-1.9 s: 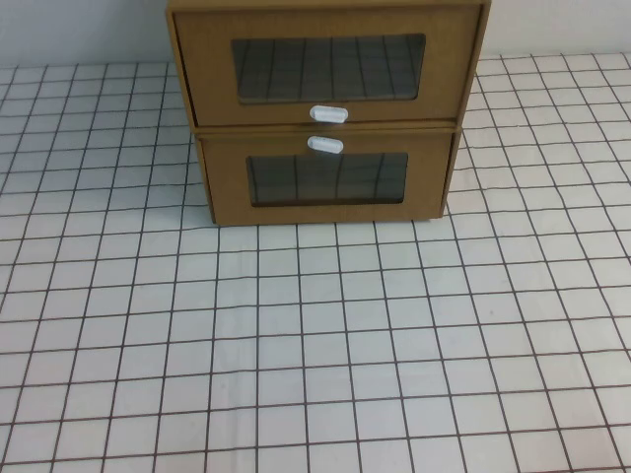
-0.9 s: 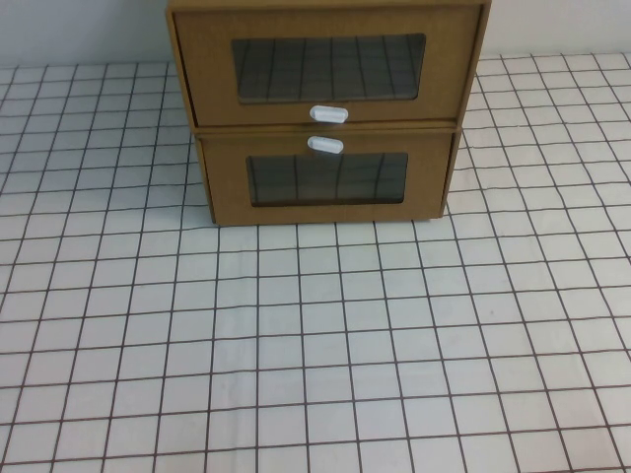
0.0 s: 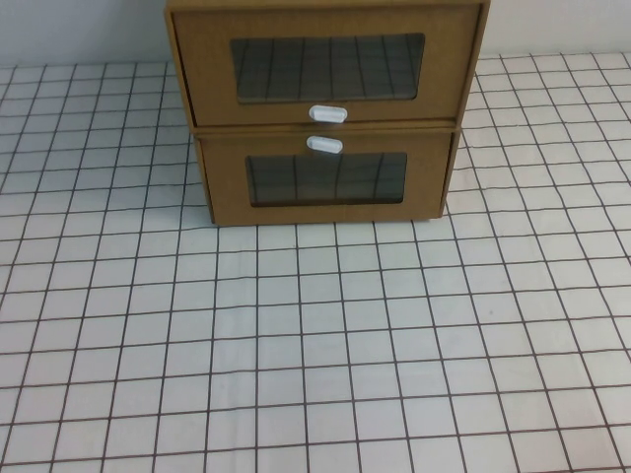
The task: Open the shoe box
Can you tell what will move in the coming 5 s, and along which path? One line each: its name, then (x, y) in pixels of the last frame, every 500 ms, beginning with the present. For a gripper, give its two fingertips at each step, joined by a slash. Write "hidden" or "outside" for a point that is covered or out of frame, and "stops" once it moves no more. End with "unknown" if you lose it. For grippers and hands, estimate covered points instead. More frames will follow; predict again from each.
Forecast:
right gripper: outside outside outside outside outside outside outside outside (420, 222)/(419, 238) (352, 195)/(343, 218) (349, 141)/(338, 172)

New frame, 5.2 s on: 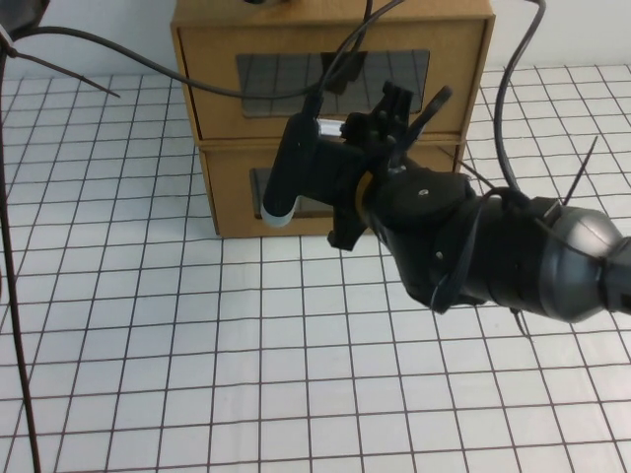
brown cardboard shoe box drawer with window and white handle: (332, 77) (332, 76) (332, 75) (331, 74) (329, 73) (337, 90) (345, 110) (353, 134) (360, 151) (359, 158) (354, 161)
right gripper: (350, 120)/(338, 154) (336, 118)/(330, 142) (333, 116)/(328, 134) (331, 116)/(327, 131) (328, 114)/(325, 128) (338, 146)/(335, 160) (347, 185)/(344, 199) (356, 233)/(353, 247) (363, 266)/(360, 280) outside outside

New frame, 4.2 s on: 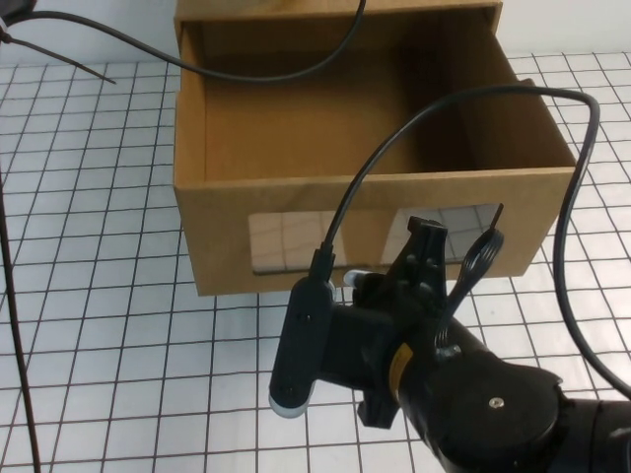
brown cardboard shoe box drawer with window and white handle: (362, 156) (357, 159) (353, 162) (348, 166) stops

